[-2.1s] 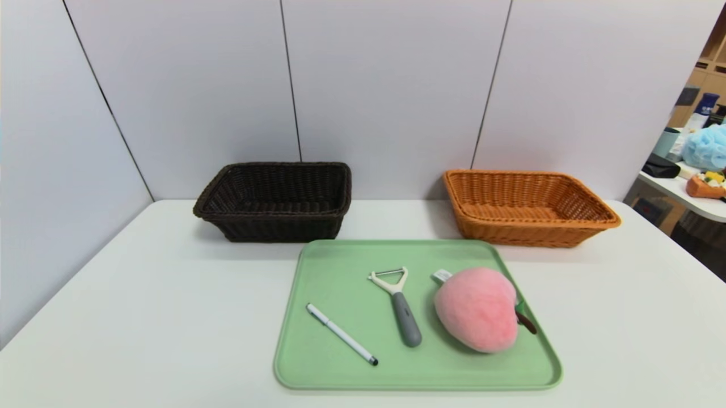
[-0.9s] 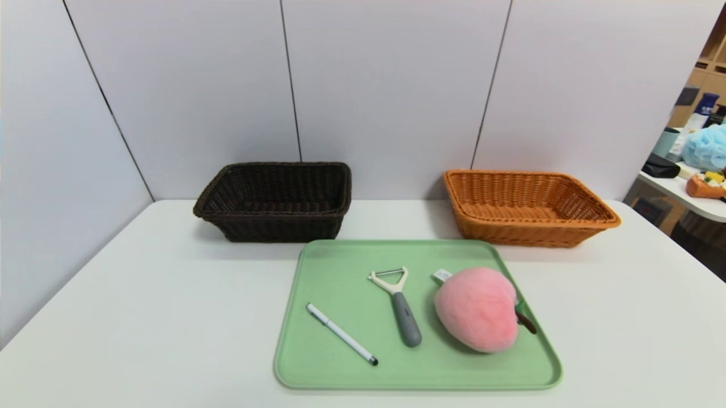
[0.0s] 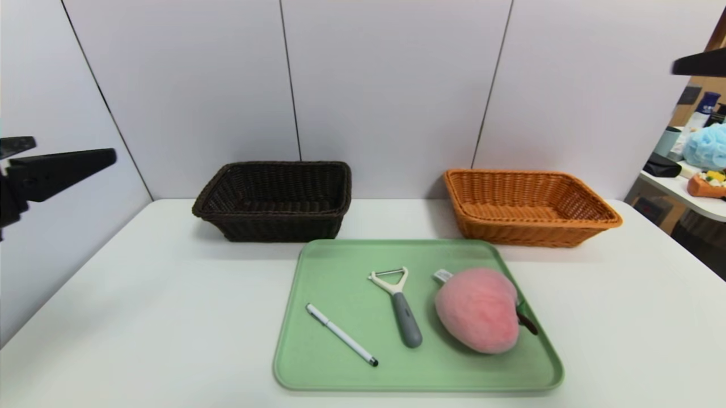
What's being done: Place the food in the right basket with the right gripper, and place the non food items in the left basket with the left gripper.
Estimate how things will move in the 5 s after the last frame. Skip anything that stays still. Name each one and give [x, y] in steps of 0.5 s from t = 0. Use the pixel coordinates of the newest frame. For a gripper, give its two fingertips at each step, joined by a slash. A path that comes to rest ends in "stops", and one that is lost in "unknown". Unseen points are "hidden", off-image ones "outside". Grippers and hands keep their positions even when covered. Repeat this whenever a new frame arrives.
pink plush peach: [479, 309] [479, 309] [479, 310] [479, 310] [480, 310] [483, 316] [489, 321] [489, 321] [487, 310] [486, 298] [496, 213]
left gripper: [116, 155]/[36, 142] [181, 184]/[138, 176] [218, 202]/[197, 199] [211, 206]/[192, 203] [205, 210]/[187, 207] stops
right gripper: [672, 68]/[725, 74] [565, 172]/[632, 183] [493, 242]/[567, 257] [472, 261]/[546, 277] [450, 279]/[525, 297] [442, 299]/[517, 315] [445, 310]/[522, 321] [444, 311]/[521, 321] [450, 299]/[515, 308] [456, 287]/[508, 296] [473, 203]/[517, 210]

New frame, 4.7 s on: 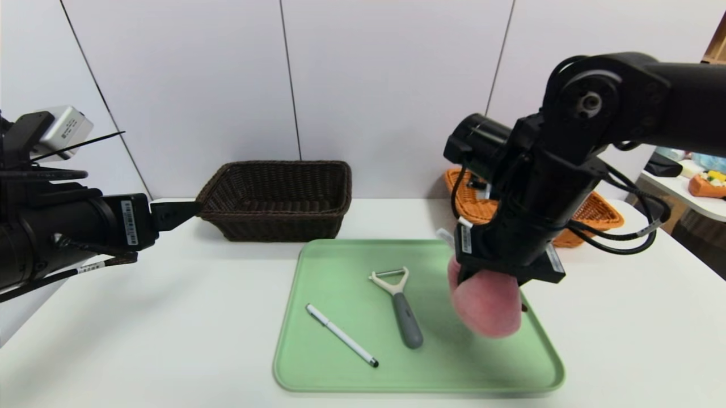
pink plush peach: [485, 295] [502, 172] [515, 160] [527, 175] [531, 182] [532, 186] [527, 192] [521, 199] [518, 201] [517, 201] hidden
left gripper: [203, 206]/[184, 204] [206, 210]/[187, 208] [209, 212]/[189, 209] [212, 213]/[192, 211] [215, 214]/[196, 212] [218, 215]/[199, 213] [219, 215]/[200, 213] [219, 215]/[200, 213] [218, 217]/[199, 215] [217, 219]/[198, 217] [214, 225]/[193, 223]
right gripper: [458, 283]/[506, 291] [480, 162]/[522, 169] [496, 149]/[534, 158] [510, 163]/[545, 175] [510, 167]/[549, 182] [508, 170]/[551, 186] [506, 171]/[552, 192] [504, 173]/[552, 197] [499, 171]/[549, 195] [468, 174]/[527, 186] [444, 224]/[510, 219]

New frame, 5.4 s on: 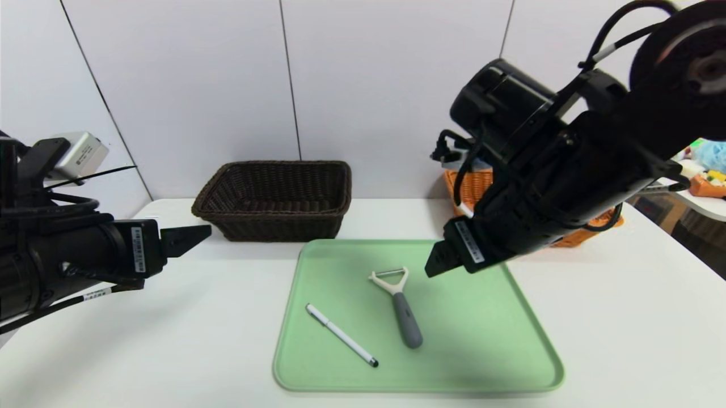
left gripper: [211, 230]/[188, 229] [187, 237]/[158, 238] [176, 240]/[143, 243] [166, 243]/[129, 247] [161, 242]/[123, 247] [165, 244]/[124, 248] [169, 247]/[126, 250] [170, 246]/[126, 250] [168, 245]/[125, 249] stops
right gripper: [428, 273]/[499, 254] [399, 301]/[471, 276] [388, 308]/[456, 284] [378, 314]/[442, 290] [374, 316]/[437, 292] [375, 316]/[436, 292] [374, 315]/[434, 292] [373, 314]/[433, 292] [380, 313]/[425, 297] [394, 311]/[412, 304] [396, 311]/[412, 305]

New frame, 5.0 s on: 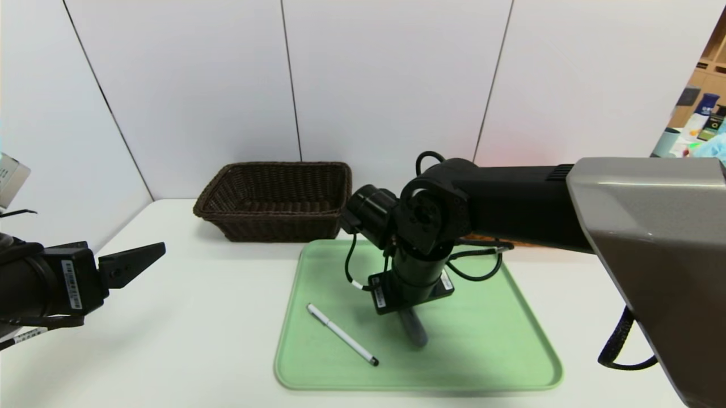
peeler with grey handle: [403, 306] [408, 293] [395, 239] [358, 174] [321, 143] [318, 156] [316, 180] [298, 207] stops
left gripper: [165, 248]/[120, 253] [165, 252]/[117, 258] [165, 256]/[115, 261] [165, 260]/[111, 264] [165, 270]/[98, 269] [165, 278]/[87, 272] [165, 277]/[88, 271] [165, 274]/[88, 268] [166, 253]/[88, 246] [195, 237]/[123, 226] [258, 229]/[195, 215]
right gripper: [396, 311]/[412, 305] [401, 298]/[418, 292] [388, 239]/[405, 236] [352, 178]/[369, 176] [314, 155]/[331, 154] [309, 168]/[326, 168] [312, 177]/[337, 177] [303, 168]/[345, 168] [297, 131]/[347, 129] [367, 109]/[427, 109] [506, 188]/[566, 190]

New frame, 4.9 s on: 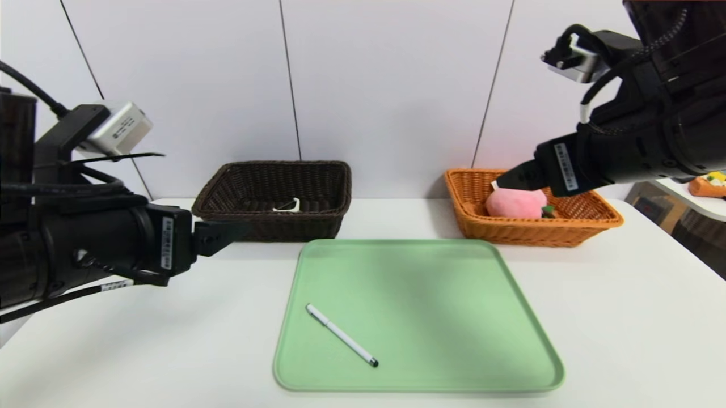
left gripper: [250, 228]/[186, 214] [309, 237]/[252, 222] [337, 247]/[284, 230] [340, 254]/[286, 236] [345, 272]/[286, 253] [351, 294]/[284, 274] [370, 296]/[286, 288] [380, 306]/[288, 326] [379, 314]/[293, 345] [374, 320]/[299, 355] [376, 321]/[305, 355]
right gripper: [496, 182]/[556, 185] [573, 226]/[635, 227] [608, 263]/[672, 265] [606, 286]/[670, 286] [589, 282]/[652, 281] [567, 271]/[631, 270] [569, 272]/[633, 271] [578, 279]/[641, 277] stops

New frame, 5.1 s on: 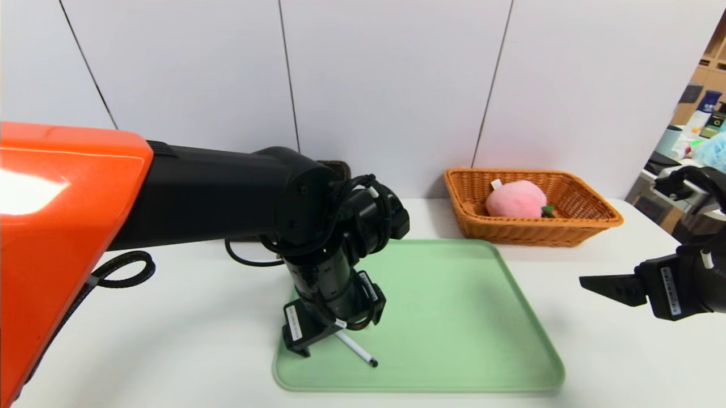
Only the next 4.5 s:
left gripper: [377, 321]/[306, 355] [372, 328]/[301, 360] [370, 331]/[301, 362] [370, 333]/[301, 362] [370, 333]/[301, 362] [368, 336]/[299, 362] [367, 337]/[297, 361] [364, 335]/[304, 353] [349, 335]/[323, 345] [344, 333]/[332, 338]

